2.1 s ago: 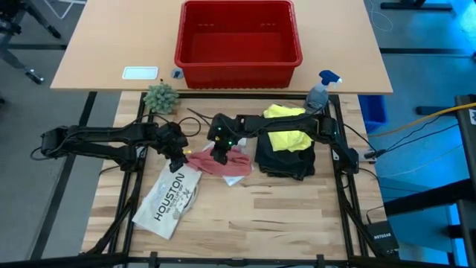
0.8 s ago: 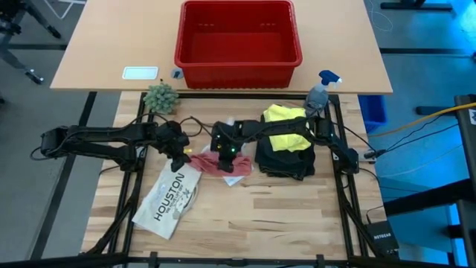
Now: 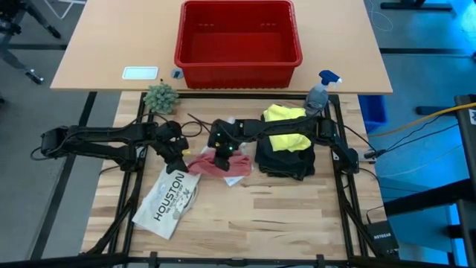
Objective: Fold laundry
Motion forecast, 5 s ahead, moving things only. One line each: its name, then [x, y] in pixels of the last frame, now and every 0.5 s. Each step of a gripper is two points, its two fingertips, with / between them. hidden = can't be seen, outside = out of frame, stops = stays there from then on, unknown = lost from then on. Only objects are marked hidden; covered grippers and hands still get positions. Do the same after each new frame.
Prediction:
pink cloth: [221, 164] [222, 165] [221, 166] [221, 166] [220, 166] [217, 165] [214, 164] [211, 162] [211, 150] [213, 136] [227, 118]
robot's left gripper: [188, 172]/[188, 172] [191, 168]/[191, 172] [191, 168]/[191, 172] [196, 160]/[197, 165] [196, 160]/[197, 165] [196, 160]/[197, 165] [197, 159]/[197, 163] [202, 155]/[202, 160] [199, 148]/[198, 152] [207, 136]/[206, 141] [197, 129]/[195, 135]
robot's right gripper: [214, 163]/[214, 163] [213, 162]/[213, 162] [223, 182]/[223, 182] [217, 163]/[218, 160] [219, 162]/[219, 151] [220, 164]/[220, 156] [219, 164]/[219, 164] [214, 155]/[214, 155] [205, 138]/[205, 138] [204, 123]/[204, 123] [228, 107]/[228, 107]

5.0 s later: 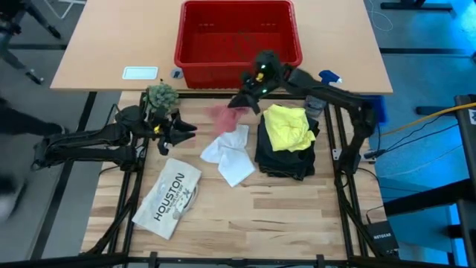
pink cloth: [227, 118] [241, 109] [239, 113] [240, 115] [277, 105] [303, 111] [309, 114] [318, 110] [306, 122] [295, 123] [293, 122]
robot's left gripper: [197, 129]/[195, 135] [199, 133]/[198, 138] [200, 134]/[200, 138] [199, 136]/[199, 141] [199, 136]/[199, 140] [199, 136]/[199, 140] [199, 136]/[199, 140] [199, 136]/[199, 141] stops
robot's right gripper: [228, 107]/[228, 107] [241, 99]/[241, 99] [237, 106]/[237, 106] [240, 102]/[240, 102] [275, 93]/[275, 93] [306, 99]/[306, 99] [312, 104]/[312, 104] [325, 99]/[325, 99] [309, 110]/[309, 110] [280, 116]/[280, 116] [274, 114]/[274, 114]

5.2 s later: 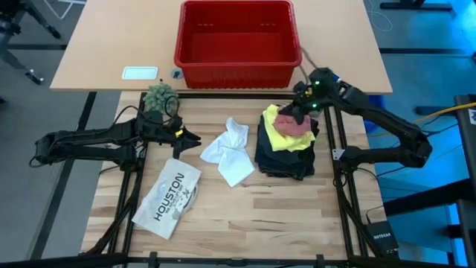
robot's left gripper: [201, 140]/[201, 144] [201, 139]/[202, 144] [201, 140]/[201, 144] [202, 138]/[202, 142] [236, 121]/[236, 123] [269, 113]/[269, 113] [277, 115]/[277, 115] [278, 112]/[278, 112] [275, 115]/[275, 115] stops
robot's right gripper: [279, 114]/[279, 114] [280, 115]/[280, 115] [273, 110]/[273, 110] [286, 100]/[290, 97] [285, 111]/[285, 111] [288, 117]/[288, 117] [285, 119]/[285, 119] [278, 118]/[278, 118] [284, 123]/[284, 123] [279, 123]/[279, 123] [291, 141]/[291, 141]

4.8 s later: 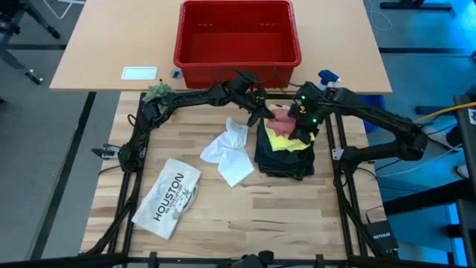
robot's left gripper: [274, 117]/[274, 117] [277, 112]/[277, 112] [275, 128]/[275, 128] [277, 129]/[277, 129] [278, 112]/[278, 112] [285, 118]/[285, 118] [282, 118]/[282, 118] [281, 118]/[281, 118] [278, 137]/[278, 137] [278, 127]/[278, 127] [281, 116]/[281, 116]
robot's right gripper: [288, 139]/[288, 139] [288, 125]/[288, 125] [282, 119]/[282, 119] [288, 114]/[288, 114] [290, 113]/[290, 113] [288, 117]/[288, 117] [292, 138]/[292, 138] [291, 122]/[291, 122] [287, 119]/[287, 119] [291, 115]/[291, 115] [296, 122]/[296, 122]

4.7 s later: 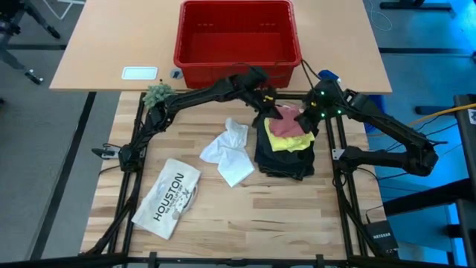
robot's left gripper: [281, 119]/[281, 119] [280, 118]/[280, 118] [280, 117]/[280, 117] [280, 111]/[280, 111] [279, 133]/[279, 133] [279, 140]/[279, 140] [285, 117]/[285, 117] [289, 123]/[289, 123] [285, 118]/[285, 118] [285, 114]/[285, 114] [278, 129]/[278, 129]
robot's right gripper: [294, 119]/[294, 119] [296, 129]/[296, 129] [296, 131]/[296, 131] [286, 118]/[286, 118] [285, 116]/[285, 116] [289, 113]/[289, 113] [295, 122]/[295, 122] [294, 126]/[294, 126] [297, 134]/[297, 134] [295, 131]/[295, 131] [290, 124]/[290, 124]

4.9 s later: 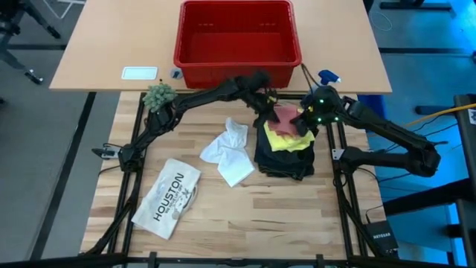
white cloth: [230, 153] [230, 153] [230, 153] [230, 153] [230, 153] [230, 153] [230, 153] [230, 153] [230, 155] [227, 150] [218, 135]
robot's left gripper: [280, 122]/[280, 122] [276, 134]/[276, 134] [261, 120]/[261, 120] [252, 121]/[252, 121] [231, 121]/[231, 121] [210, 141]/[210, 141] [197, 135]/[198, 138] [197, 135]/[198, 138] [197, 135]/[197, 138] [198, 133]/[198, 136] [193, 115]/[192, 120]
robot's right gripper: [291, 122]/[291, 122] [290, 124]/[291, 124] [291, 117]/[291, 117] [260, 135]/[260, 135] [243, 127]/[243, 127] [224, 142]/[224, 139] [218, 146]/[218, 137] [217, 150]/[218, 141] [217, 162]/[217, 153] [216, 160]/[216, 159] [209, 125]/[209, 124]

